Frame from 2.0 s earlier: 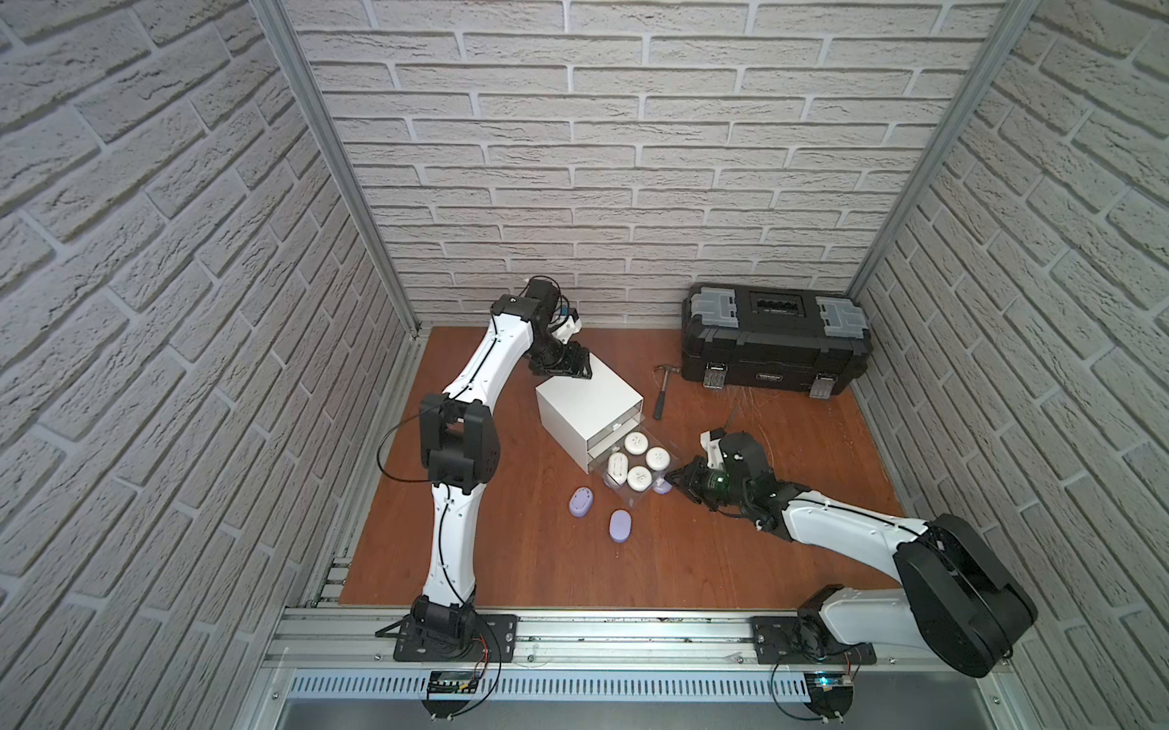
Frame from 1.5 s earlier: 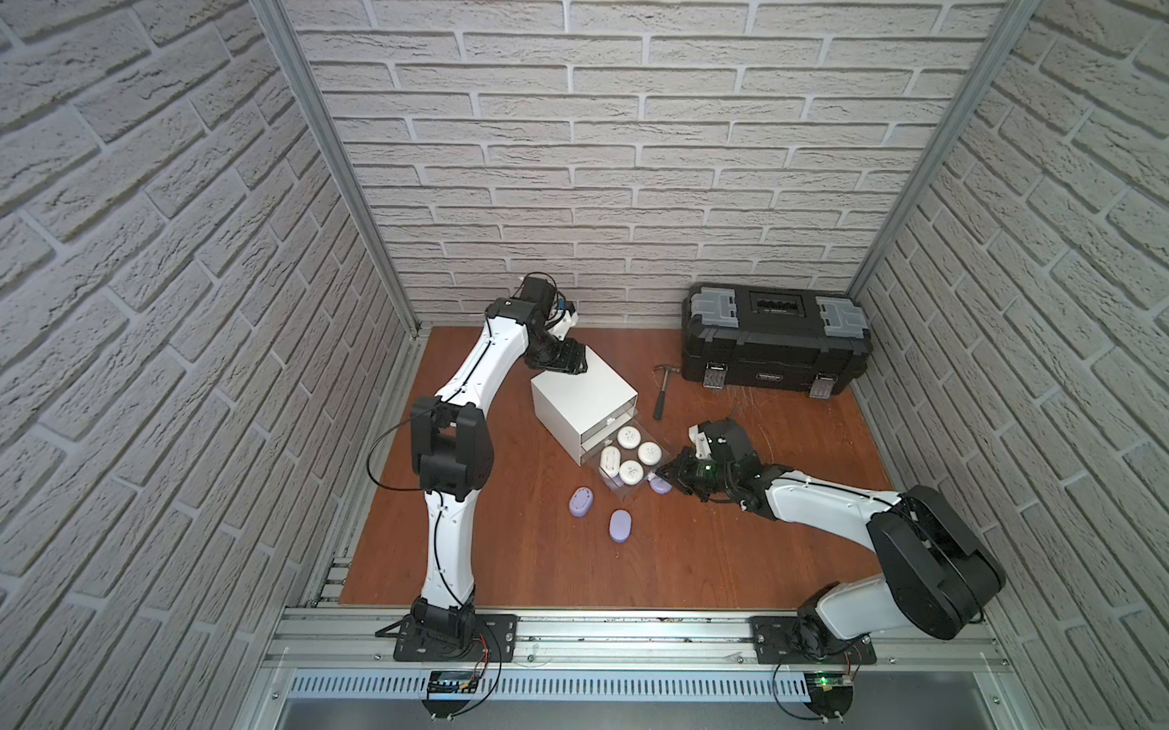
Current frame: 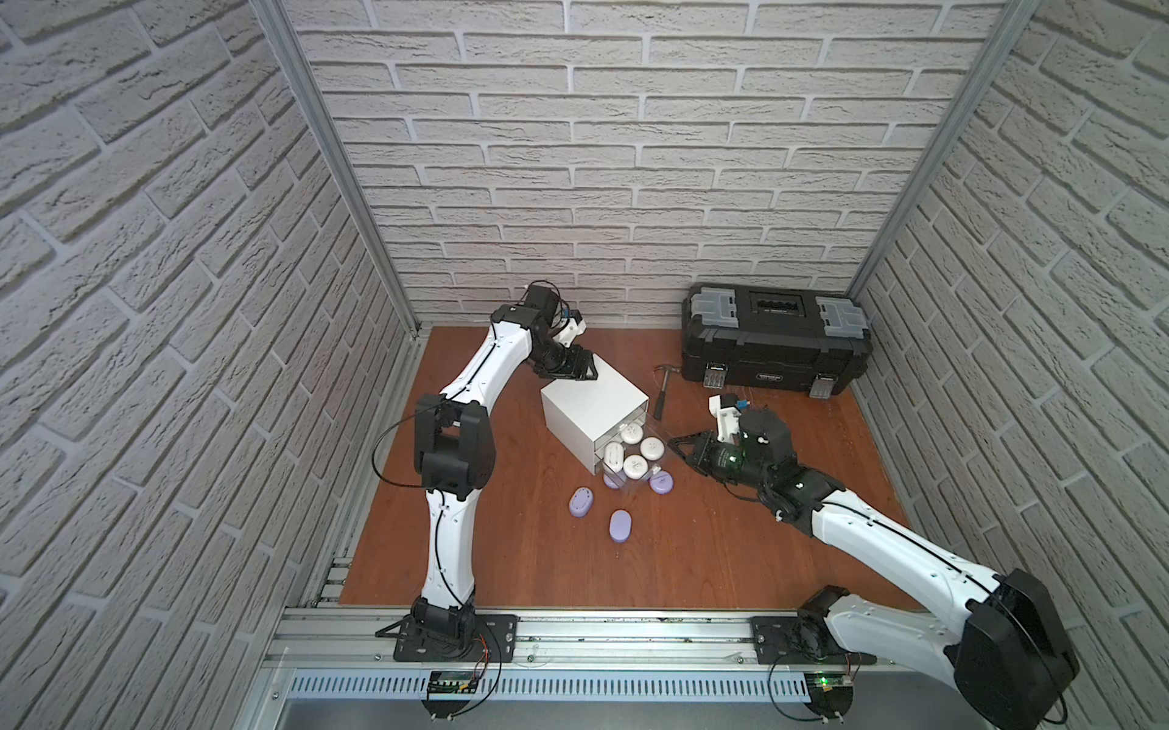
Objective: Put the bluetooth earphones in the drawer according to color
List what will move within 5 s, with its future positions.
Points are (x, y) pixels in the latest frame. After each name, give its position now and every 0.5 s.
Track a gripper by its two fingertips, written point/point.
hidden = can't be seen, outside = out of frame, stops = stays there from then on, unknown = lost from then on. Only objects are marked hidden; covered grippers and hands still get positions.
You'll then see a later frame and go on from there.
clear plastic drawer: (634, 456) (634, 456) (630, 452) (615, 439) (602, 428) stops
white round earphone case: (652, 447) (652, 447) (648, 445) (635, 435) (626, 427) hidden hidden hidden hidden hidden hidden
white round earphone case: (636, 467) (636, 467) (631, 463) (618, 450) (610, 442) hidden hidden hidden hidden hidden hidden
robot's right gripper: (668, 444)/(668, 444) (670, 482)/(671, 482) (656, 465)/(656, 465) (640, 451)/(641, 451) (629, 440)/(630, 440) (624, 435)/(625, 436) (641, 459)/(647, 465) (626, 454)/(630, 460) (623, 455)/(627, 461) stops

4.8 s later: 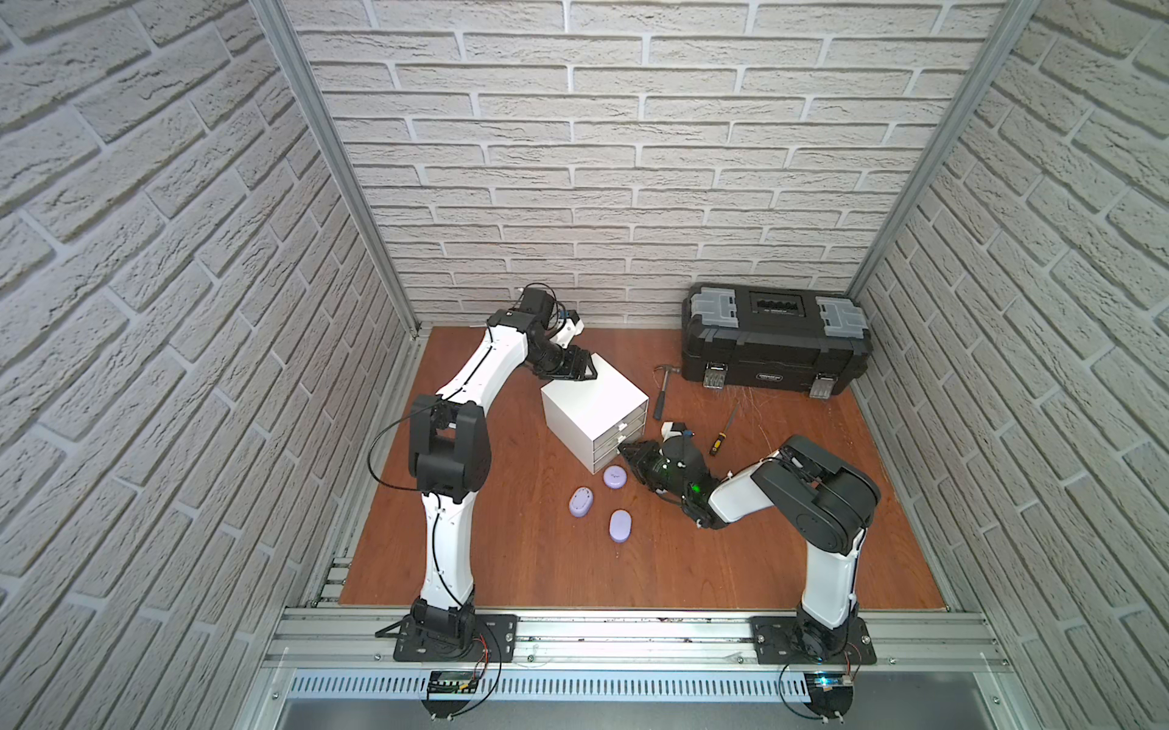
purple round earphone case: hidden hidden (661, 484) (661, 484) (652, 493) (640, 507) stops
robot's right gripper: (619, 448)/(622, 454) (626, 451)/(629, 458) (649, 461)/(654, 468) (669, 460)/(671, 463) (650, 481)/(653, 484) (634, 494)/(637, 497) (630, 466)/(632, 470) (626, 452)/(628, 457) stops

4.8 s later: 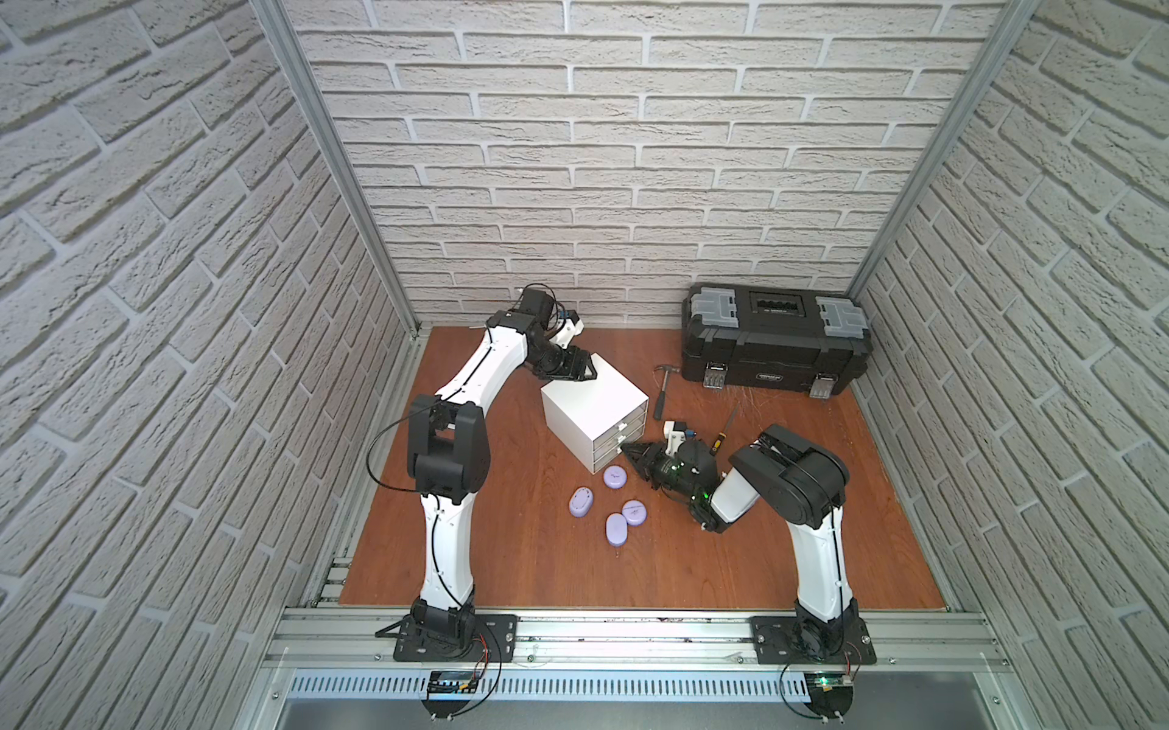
white drawer cabinet: (595, 412) (600, 420) (603, 425) (603, 425) (603, 425) (603, 425) (602, 425) (595, 419) (580, 404) stops
clear plastic drawer: (597, 423) (601, 430) (605, 434) (605, 434) (605, 434) (605, 434) (604, 434) (597, 428) (581, 413) stops
clear plastic drawer: (597, 433) (601, 440) (605, 446) (607, 448) (610, 451) (614, 454) (621, 458) (622, 454) (611, 437) stops
purple round earphone case: (616, 476) (620, 482) (623, 486) (626, 488) (630, 490) (635, 493) (642, 496) (646, 502) stops
robot's left gripper: (571, 379)/(596, 380) (573, 384)/(598, 384) (575, 391)/(601, 390) (561, 391)/(593, 395) (605, 401)/(637, 430) (600, 406)/(630, 436) (597, 410)/(627, 438) (597, 408)/(626, 435) (570, 384)/(602, 407) (574, 387)/(605, 409) (585, 391)/(615, 416)
robot's right gripper: (622, 447)/(623, 450) (628, 455)/(629, 457) (635, 466)/(636, 468) (638, 470)/(639, 471) (640, 471)/(641, 472) (644, 475)/(644, 477) (649, 480)/(650, 481) (656, 489)/(656, 490) (661, 505)/(662, 506) (661, 469)/(665, 474) (644, 432)/(655, 442)

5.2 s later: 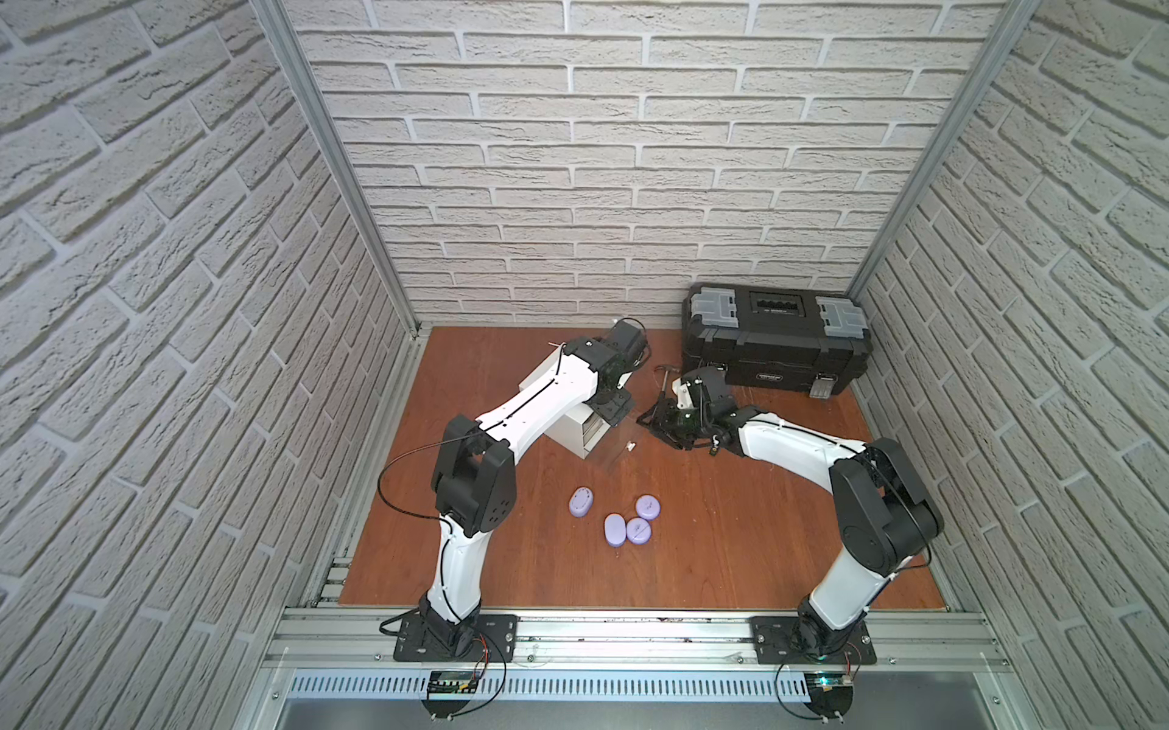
clear plastic drawer: (606, 431) (606, 431) (608, 431) (622, 443) stops
robot's left gripper: (587, 391)/(616, 416) (587, 391)/(617, 415) (586, 391)/(615, 414) (586, 391)/(615, 414) (587, 390)/(618, 415) (542, 372)/(587, 390) (489, 426)/(538, 432) (484, 431)/(533, 435) stops
robot's right gripper: (638, 421)/(651, 431) (630, 425)/(646, 433) (632, 437)/(646, 443) (648, 454)/(661, 459) (651, 439)/(673, 445) (651, 494)/(676, 491) (642, 515)/(669, 506) (637, 513)/(664, 503) (640, 510)/(661, 502) (638, 473)/(660, 466) (618, 433)/(639, 430)

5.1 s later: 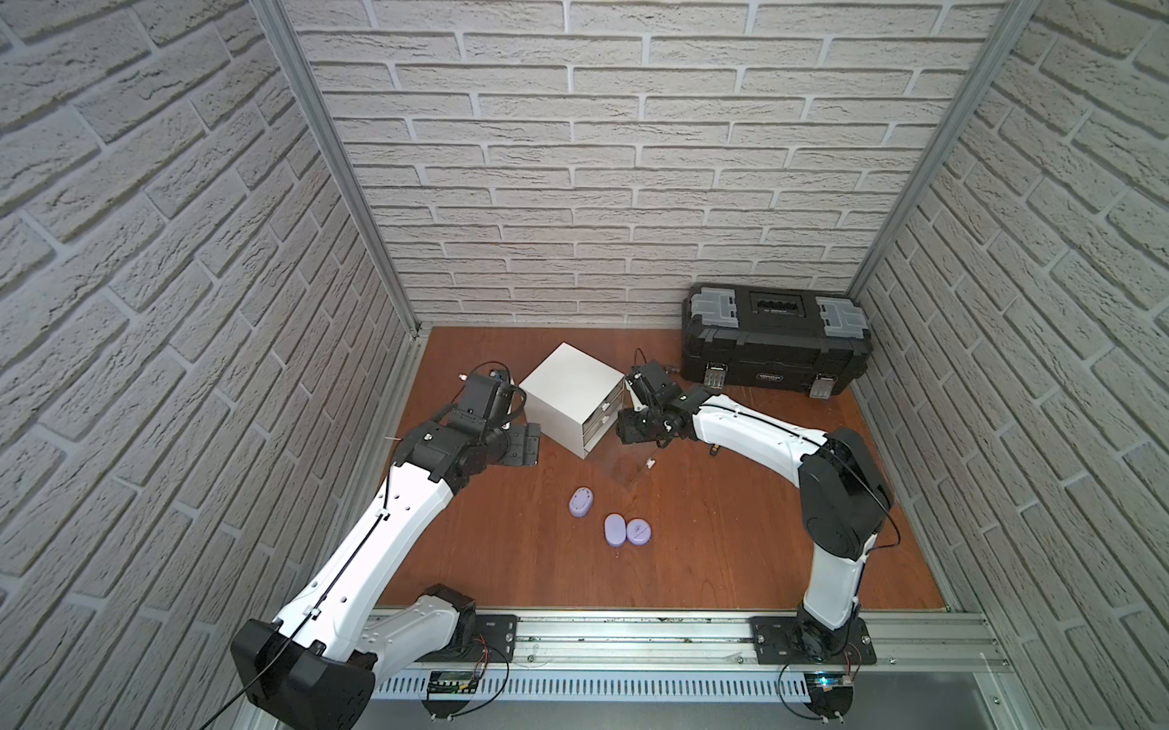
robot's left gripper: (484, 437)/(532, 439) (484, 440)/(532, 442) (485, 442)/(532, 443) (485, 442)/(532, 444) (494, 445)/(540, 448) (547, 471)/(585, 480) (563, 482)/(597, 491) (563, 492)/(594, 501) (564, 498)/(592, 506) (568, 501)/(589, 506) (589, 483)/(608, 490)
robot's right gripper: (619, 430)/(639, 428) (619, 430)/(639, 428) (618, 434)/(638, 432) (617, 431)/(638, 429) (620, 431)/(644, 428) (667, 405)/(695, 404) (679, 418)/(707, 417) (676, 424)/(703, 424) stops

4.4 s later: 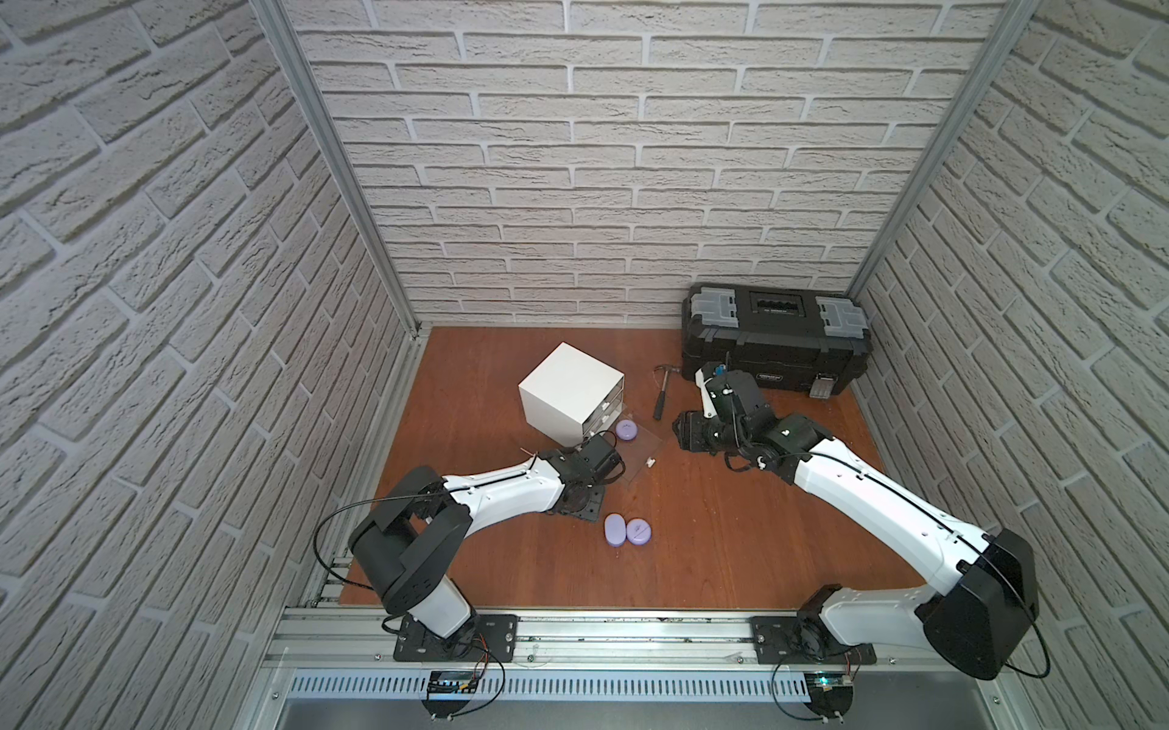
robot's left gripper: (567, 500)/(590, 506) (578, 494)/(597, 501) (618, 451)/(636, 458) (612, 443)/(629, 449) (609, 451)/(629, 459) (605, 445)/(633, 457) (564, 393)/(608, 404) (476, 444)/(523, 445) (471, 460)/(518, 459) stops
robot's right gripper: (675, 425)/(702, 424) (680, 425)/(707, 425) (703, 423)/(730, 425) (711, 427)/(737, 430) (711, 429)/(737, 433) (710, 429)/(736, 433) (675, 480)/(700, 481) (650, 531)/(678, 527) (633, 532)/(663, 526) stops

